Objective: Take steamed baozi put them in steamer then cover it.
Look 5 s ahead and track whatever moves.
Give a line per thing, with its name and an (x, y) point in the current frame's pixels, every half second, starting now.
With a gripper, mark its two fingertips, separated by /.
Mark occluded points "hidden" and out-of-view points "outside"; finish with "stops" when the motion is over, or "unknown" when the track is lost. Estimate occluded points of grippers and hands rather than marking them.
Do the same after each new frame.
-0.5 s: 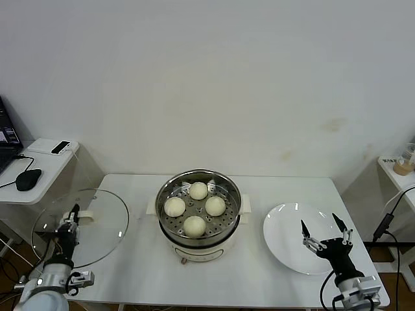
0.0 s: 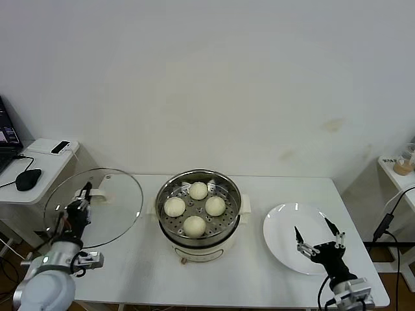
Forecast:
glass lid with white handle: (93, 208) (127, 204) (160, 201) (188, 198) (194, 200) (198, 201) stops
robot's left gripper: (86, 185)/(87, 187) (125, 169)/(126, 171) (162, 168)/(162, 169) (184, 173)/(185, 175) (193, 176)/(193, 178) (196, 179)/(196, 181) (197, 181)/(197, 183) (194, 177)/(196, 191) (183, 189)/(194, 208) (126, 210)/(157, 218) (97, 235)/(128, 235)
robot's right gripper: (329, 220)/(300, 227) (315, 219)/(288, 228) (307, 220)/(280, 229) (302, 223)/(276, 233) (301, 224)/(275, 234) (300, 224)/(274, 235) (299, 225)/(273, 235) (300, 226)/(274, 237) (301, 229)/(276, 240) (303, 233)/(278, 244) (302, 234)/(276, 243)

